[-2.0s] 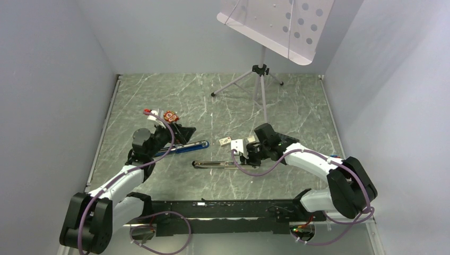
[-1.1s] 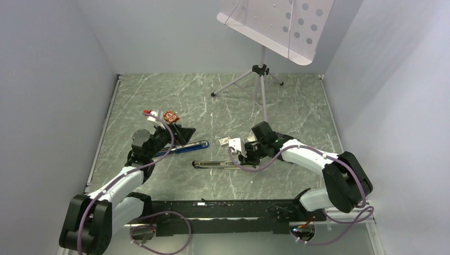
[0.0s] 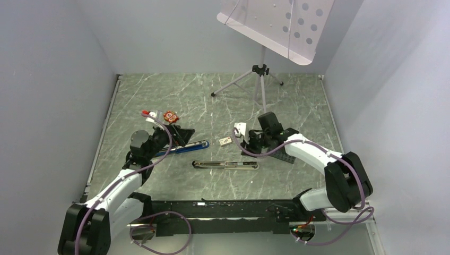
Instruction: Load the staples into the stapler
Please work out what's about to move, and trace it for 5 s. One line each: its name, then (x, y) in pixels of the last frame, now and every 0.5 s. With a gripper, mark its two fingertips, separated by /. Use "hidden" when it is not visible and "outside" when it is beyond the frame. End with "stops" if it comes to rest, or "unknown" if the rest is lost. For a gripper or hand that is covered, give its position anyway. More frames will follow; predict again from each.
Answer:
robot's left gripper: (180, 126)/(194, 129) (178, 129)/(192, 132) (190, 146)/(202, 158) (198, 153)/(198, 173) (202, 158)/(201, 174) (202, 161)/(201, 172) (203, 161)/(203, 167) (204, 154)/(206, 166) (182, 125)/(199, 136) (180, 125)/(197, 129) (177, 128)/(194, 132)
robot's right gripper: (241, 154)/(242, 148) (241, 144)/(243, 138) (242, 158)/(243, 143) (250, 153)/(251, 137) (256, 154)/(258, 138) (259, 159)/(261, 144) (261, 166)/(261, 150) (259, 160)/(259, 145) (254, 135)/(255, 128) (251, 142)/(249, 134) (248, 143)/(246, 139)

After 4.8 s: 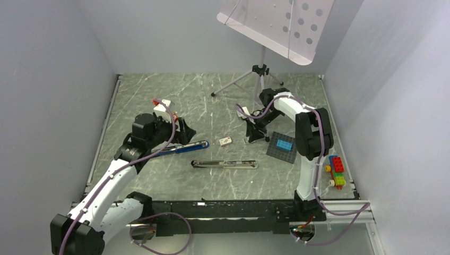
strip of staples: (250, 139) hidden hidden hidden hidden (249, 139) (244, 137) (246, 138) (239, 131) (229, 121) (225, 117)
robot's left gripper: (178, 126)/(195, 131) (177, 128)/(194, 133) (177, 129)/(194, 133) (177, 130)/(194, 134) (177, 130)/(194, 134) (180, 124)/(196, 132) (201, 129)/(213, 146) (203, 127)/(216, 144) (208, 125)/(221, 141) (211, 121)/(224, 134) (216, 117)/(228, 128)
robot's right gripper: (249, 143)/(247, 137) (247, 142)/(246, 138) (247, 143)/(246, 140) (247, 144)/(247, 143) (248, 142)/(248, 142) (249, 139)/(249, 138) (244, 136)/(244, 136) (247, 139)/(247, 138) (239, 130)/(240, 130) (228, 120)/(229, 120) (225, 114)/(225, 114)

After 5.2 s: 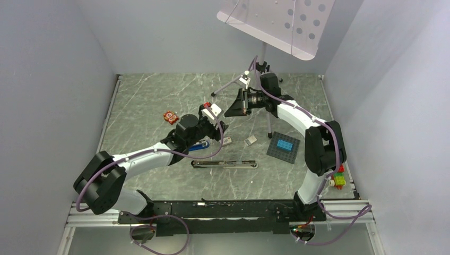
strip of staples: (224, 116) (224, 117) (224, 117) (224, 118) (221, 126) (215, 139) hidden hidden hidden hidden hidden
robot's left gripper: (217, 115)/(228, 125) (218, 112)/(228, 121) (219, 110)/(227, 117) (224, 115)/(226, 117) (220, 121)/(222, 123) (213, 137)/(214, 140) (203, 151)/(204, 154) (191, 144)/(192, 146) (194, 137)/(195, 139) stops
robot's right gripper: (225, 114)/(225, 115) (224, 116)/(225, 116) (224, 115)/(224, 115) (224, 115)/(225, 115) (224, 114)/(227, 115) (228, 125)/(230, 123) (232, 139)/(232, 132) (232, 146)/(231, 138) (230, 144)/(230, 136) stops

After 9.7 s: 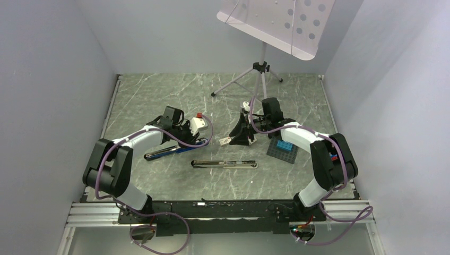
robot's left gripper: (194, 141)/(195, 144) (193, 141)/(195, 144) (189, 130)/(193, 137) (162, 113)/(180, 117) (153, 127)/(171, 125) (152, 132)/(171, 131) stops
robot's right gripper: (229, 143)/(229, 136) (229, 142)/(229, 135) (229, 142)/(229, 135) (216, 151)/(212, 141) (195, 157)/(192, 147) (196, 152)/(195, 145) (194, 148)/(194, 142) (194, 148)/(193, 142) stops

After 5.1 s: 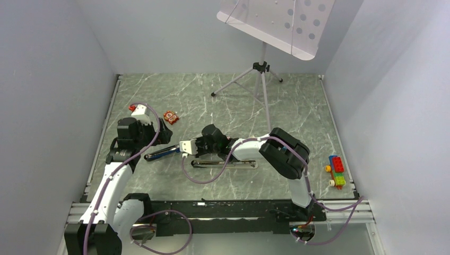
robot's left gripper: (153, 133)/(171, 132) (153, 134)/(172, 132) (151, 134)/(169, 132) (143, 129)/(163, 126) stops
robot's right gripper: (193, 145)/(192, 142) (191, 143)/(191, 140) (198, 136)/(198, 134) (201, 137)/(200, 135) (199, 137)/(198, 135) (201, 139)/(200, 137) stops

